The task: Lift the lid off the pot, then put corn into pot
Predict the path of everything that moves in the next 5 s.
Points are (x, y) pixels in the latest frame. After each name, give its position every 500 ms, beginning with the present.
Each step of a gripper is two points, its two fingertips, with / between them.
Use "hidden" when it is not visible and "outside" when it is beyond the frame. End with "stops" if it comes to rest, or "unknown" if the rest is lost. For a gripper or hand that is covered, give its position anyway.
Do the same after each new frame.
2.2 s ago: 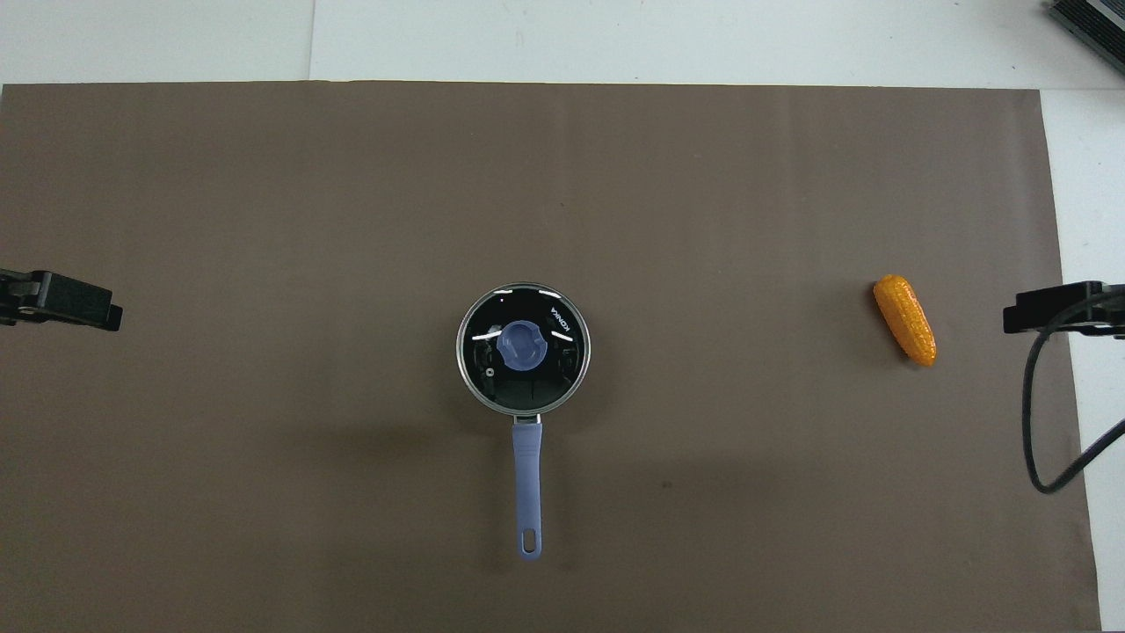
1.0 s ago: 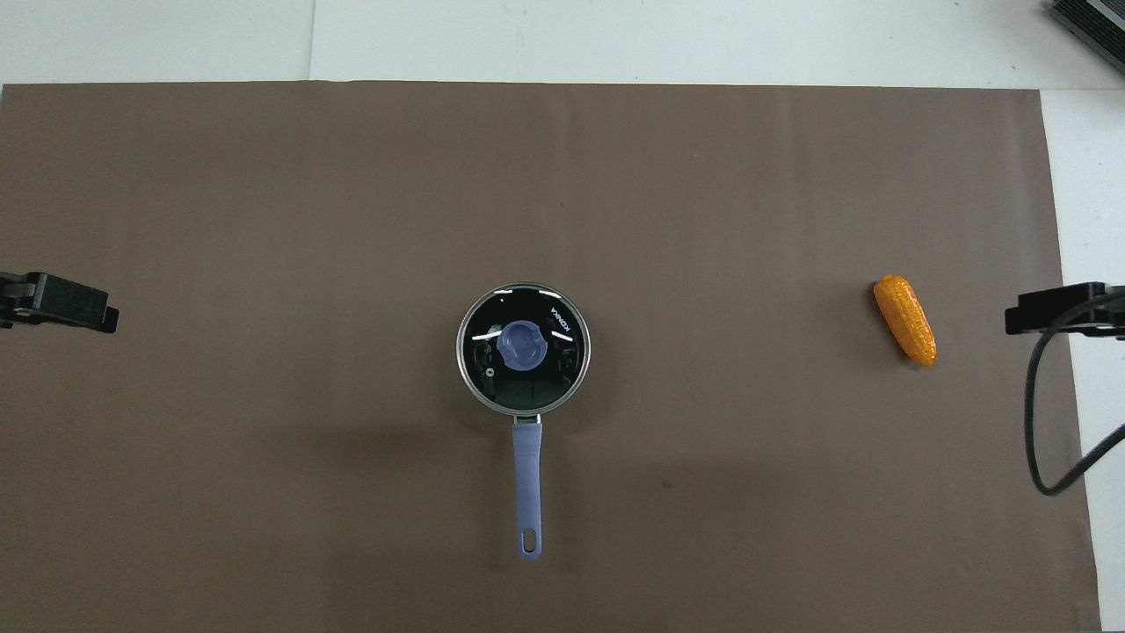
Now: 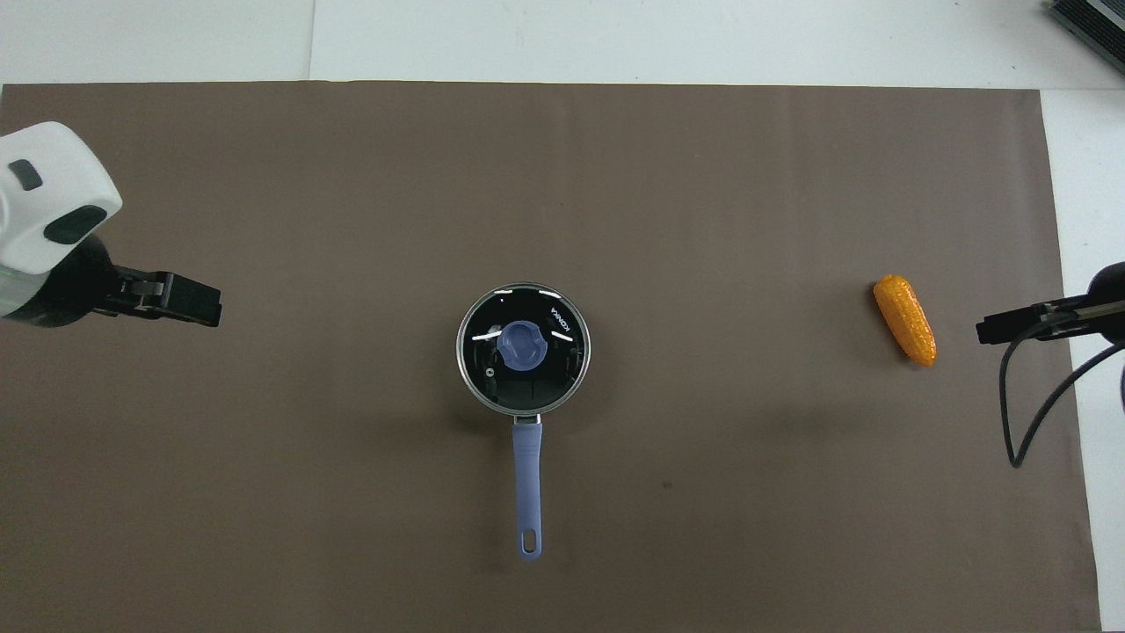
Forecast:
glass lid with blue knob: (522, 348) (522, 348) (522, 348) (522, 348) (522, 348) (522, 348) (522, 348) (520, 347) (514, 342) (446, 313) (347, 300)
orange corn cob: (905, 320) (905, 320) (905, 320) (905, 320) (905, 320) (903, 320) (914, 316) (958, 321) (981, 328) (839, 341) (711, 338)
robot's left gripper: (213, 312)/(119, 304) (272, 314)/(183, 304) (286, 316)/(196, 308) (363, 316)/(276, 315) (497, 328)/(420, 336) (556, 338)/(486, 348) (552, 339)/(483, 348) (541, 336)/(493, 341) (535, 330)/(486, 336) (472, 292)/(420, 302) (361, 281)/(309, 289)
robot's right gripper: (1066, 321)/(986, 332) (1009, 308)/(947, 328) (958, 328)/(904, 351) (937, 315)/(885, 338) (918, 300)/(867, 326) (909, 295)/(874, 314) (910, 295)/(889, 305) (962, 290)/(937, 299) (983, 301)/(954, 308) (841, 316)/(810, 317) (720, 325)/(689, 324)

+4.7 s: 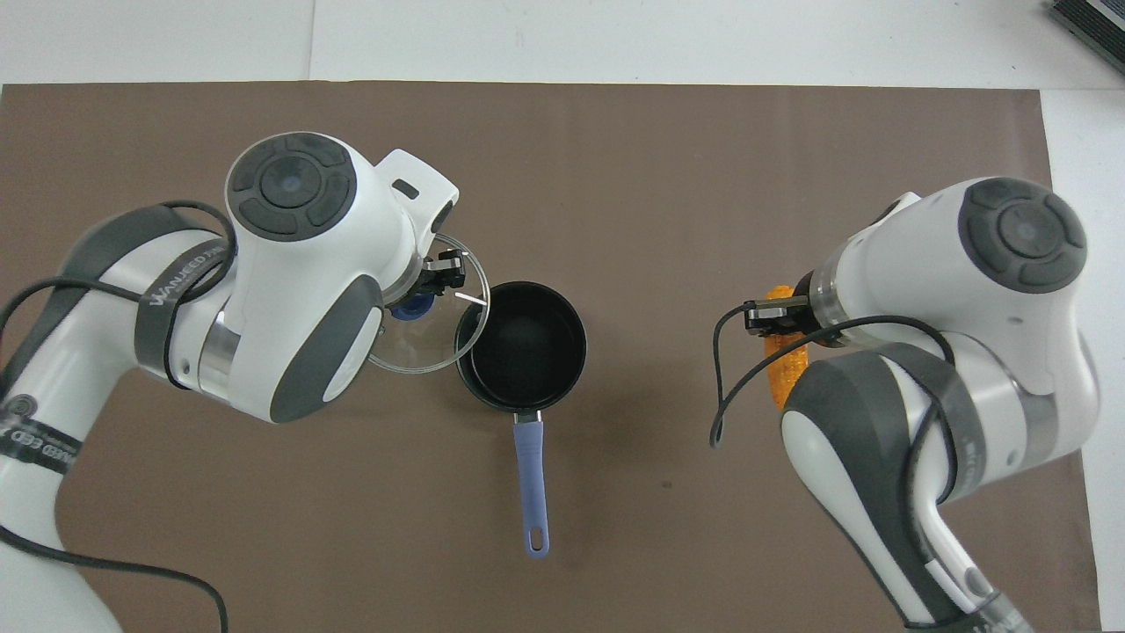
glass lid with blue knob: (420, 302) (310, 299) (226, 337) (201, 396) (209, 409) stops
orange corn cob: (787, 346) (672, 334) (564, 343) (521, 353) (524, 353) hidden hidden (526, 353) stops
robot's left gripper: (437, 285)/(385, 294) (328, 284)/(277, 291) (239, 323)/(190, 329) (208, 386)/(162, 391) (219, 391)/(151, 398) (231, 338)/(161, 340) (219, 298)/(142, 298) (172, 294)/(84, 291) (127, 306)/(29, 302) stops
robot's right gripper: (796, 325)/(765, 326) (686, 314)/(656, 313) (579, 313)/(550, 312) (531, 321)/(504, 321) (535, 332)/(509, 332) (542, 337)/(508, 337) (561, 330)/(496, 330) (644, 279)/(571, 269) (781, 250)/(698, 241) (898, 251)/(805, 244) (979, 273)/(879, 276)

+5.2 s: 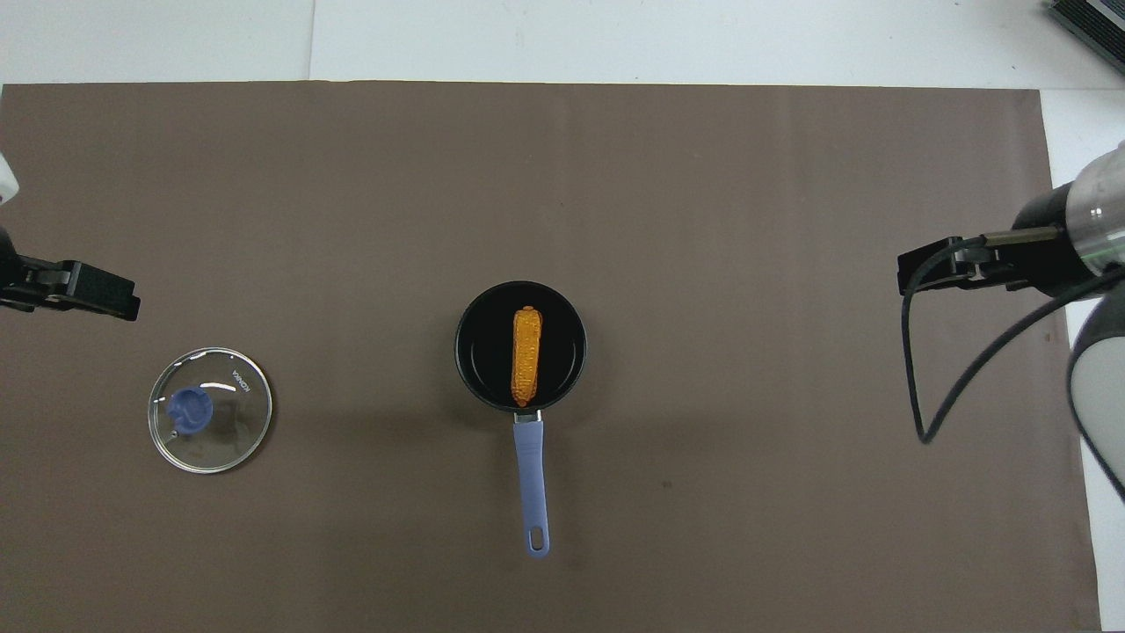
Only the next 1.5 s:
robot's right gripper: (1008, 279)/(908, 283) (1052, 293)/(951, 295) (1095, 310)/(988, 319) (1097, 311)/(991, 320)

